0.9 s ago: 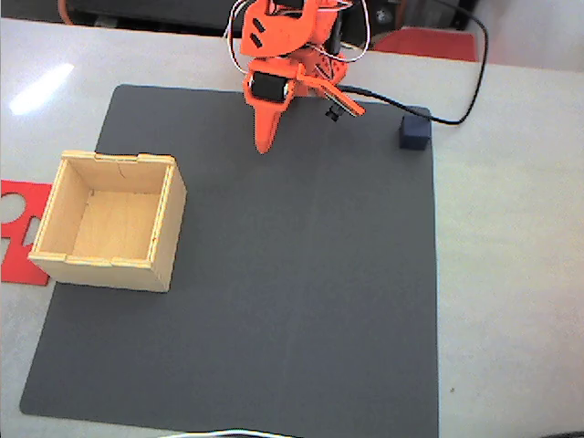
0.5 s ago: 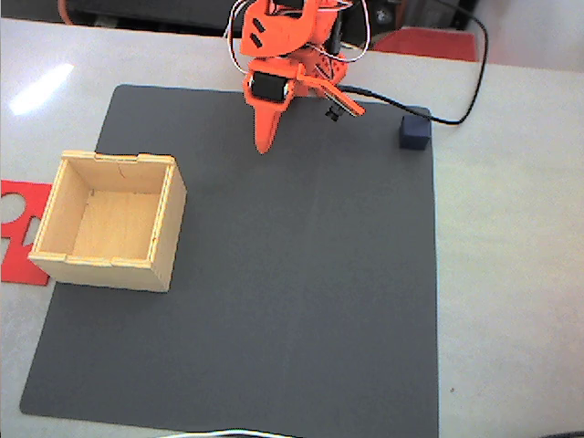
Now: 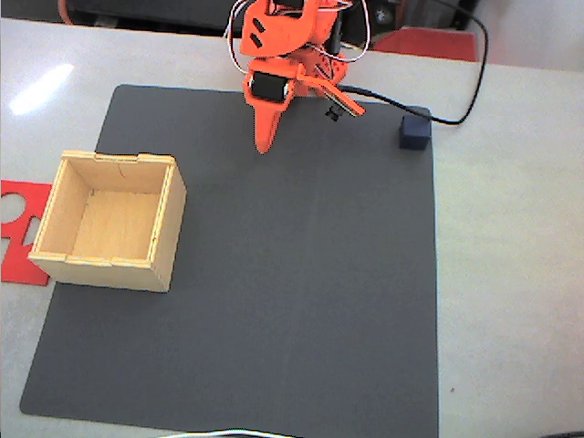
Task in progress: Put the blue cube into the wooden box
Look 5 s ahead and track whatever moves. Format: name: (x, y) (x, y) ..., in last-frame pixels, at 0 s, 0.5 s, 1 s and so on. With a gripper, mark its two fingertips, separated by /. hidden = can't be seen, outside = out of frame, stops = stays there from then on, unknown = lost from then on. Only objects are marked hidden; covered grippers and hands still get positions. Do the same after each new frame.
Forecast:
blue cube: (415, 133) (415, 133) (415, 133) (415, 133) (415, 133) (415, 133) (415, 133) (415, 133) (411, 138) (368, 201) (161, 117)
gripper: (263, 155)/(263, 155) (264, 156)/(265, 161) (365, 169)/(386, 184) (411, 130)/(444, 141) (405, 111)/(436, 120) (394, 126)/(427, 137) (403, 118)/(435, 126) (390, 124)/(419, 134) (391, 138)/(403, 142) (365, 197)/(378, 209) (160, 124)/(156, 134)

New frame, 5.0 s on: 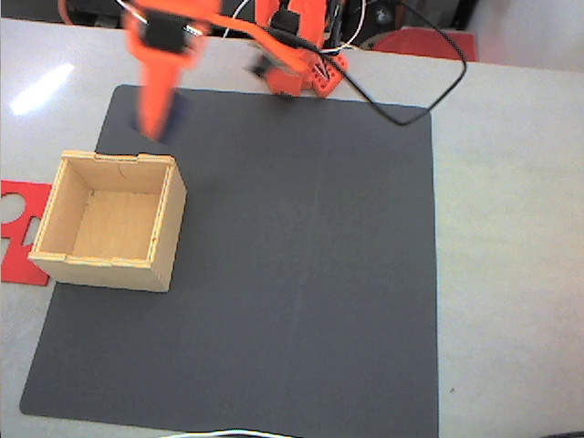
blue cube: (161, 117) (106, 123) (107, 156) (115, 182) (124, 208) (130, 238) stops
gripper: (160, 124)/(156, 134) (106, 131)/(95, 138) (117, 175)/(107, 184) (116, 189)/(107, 199) (123, 195)/(113, 207) (120, 183)/(111, 193) outside outside outside (282, 104)/(282, 104) (271, 156)/(271, 156)

